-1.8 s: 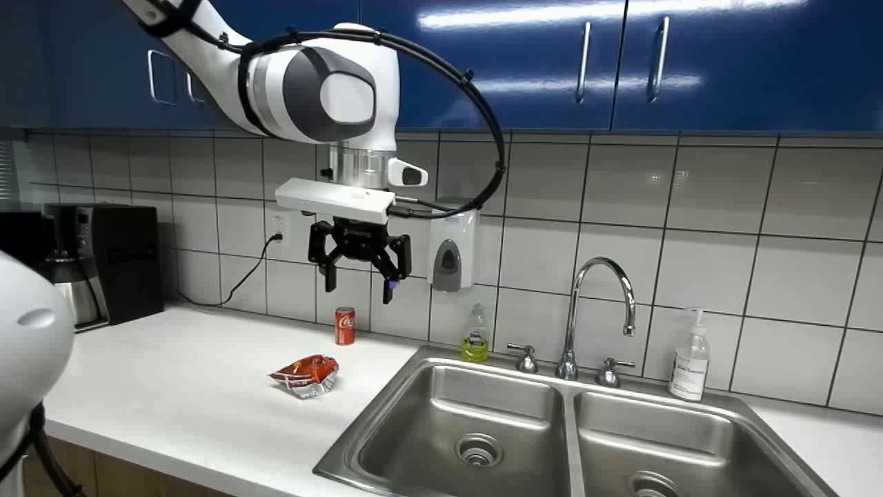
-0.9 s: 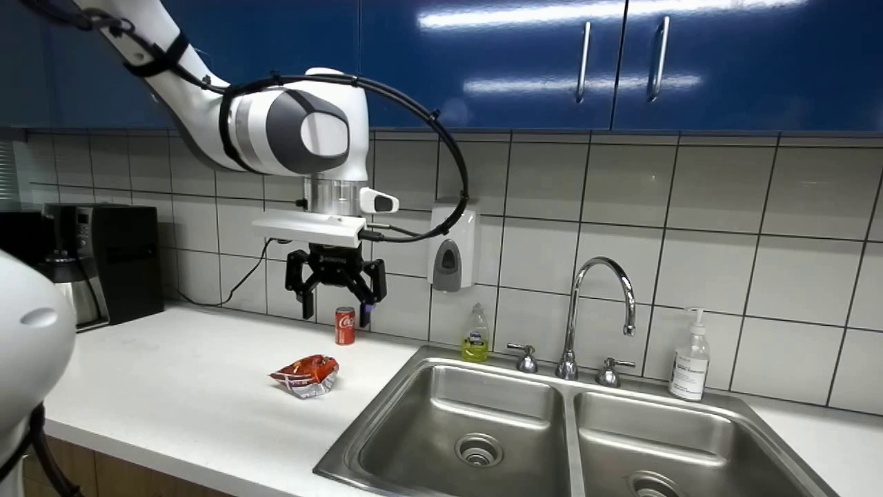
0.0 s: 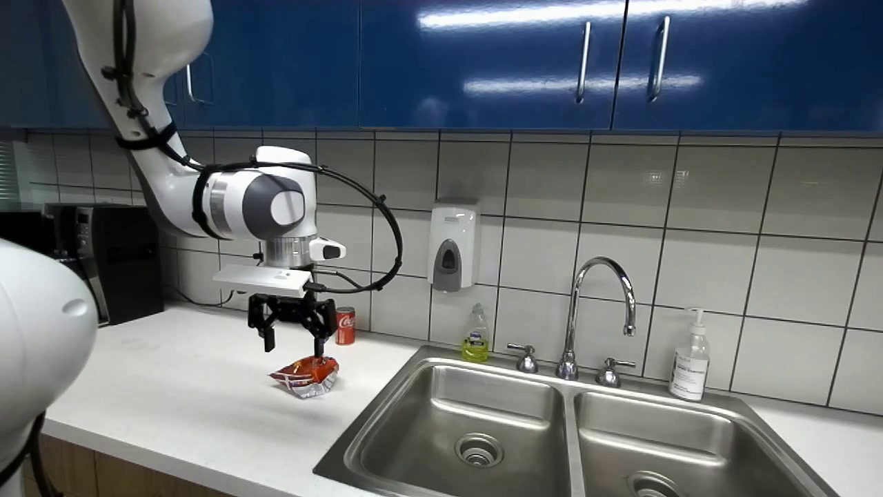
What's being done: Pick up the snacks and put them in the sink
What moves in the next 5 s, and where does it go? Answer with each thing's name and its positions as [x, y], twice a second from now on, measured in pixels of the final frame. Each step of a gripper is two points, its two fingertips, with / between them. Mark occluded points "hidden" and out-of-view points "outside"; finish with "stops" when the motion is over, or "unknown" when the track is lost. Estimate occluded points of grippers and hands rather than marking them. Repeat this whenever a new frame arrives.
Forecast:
gripper: [318, 355]/[271, 351] [311, 353]/[269, 349] [310, 354]/[272, 350] [311, 356]/[277, 351] [329, 360]/[298, 356] [332, 365]/[301, 360] [331, 366]/[300, 362] [330, 368]/[300, 363] [322, 372]/[309, 370] [318, 375]/[318, 375] [324, 370]/[324, 370]

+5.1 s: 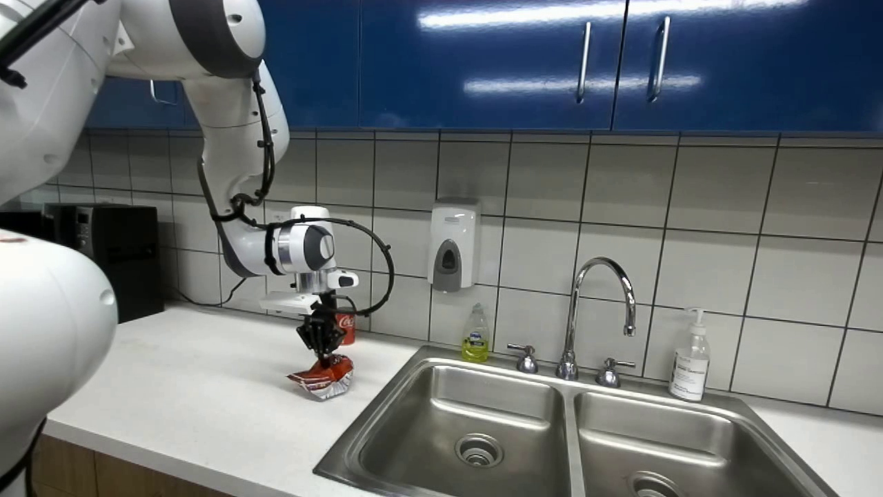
red and silver snack bag: [324, 377] [329, 354] [355, 355] [415, 362] [468, 381] [481, 418] [486, 449] [482, 469] [487, 480] [493, 489] [493, 489]
gripper: [325, 368]/[324, 368] [329, 344]/[329, 344] [355, 346]/[355, 346] [415, 351]/[415, 351] [466, 370]/[466, 369] [486, 409]/[486, 409] [486, 437]/[486, 436] [481, 458]/[481, 458] [487, 469]/[475, 459] [501, 462]/[472, 439] [502, 436]/[469, 417]

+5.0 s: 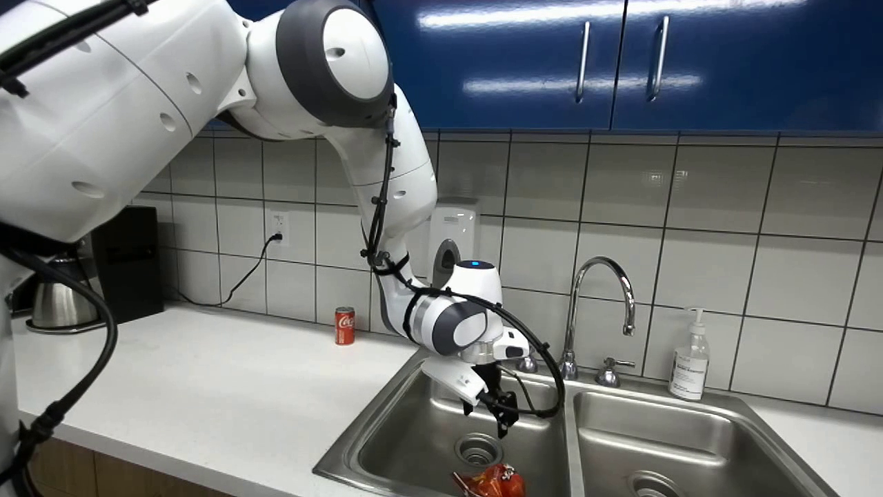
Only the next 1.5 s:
gripper: [502, 436]/[469, 417] [481, 414]/[442, 402] [454, 413]/[410, 404] [424, 407]/[374, 400]

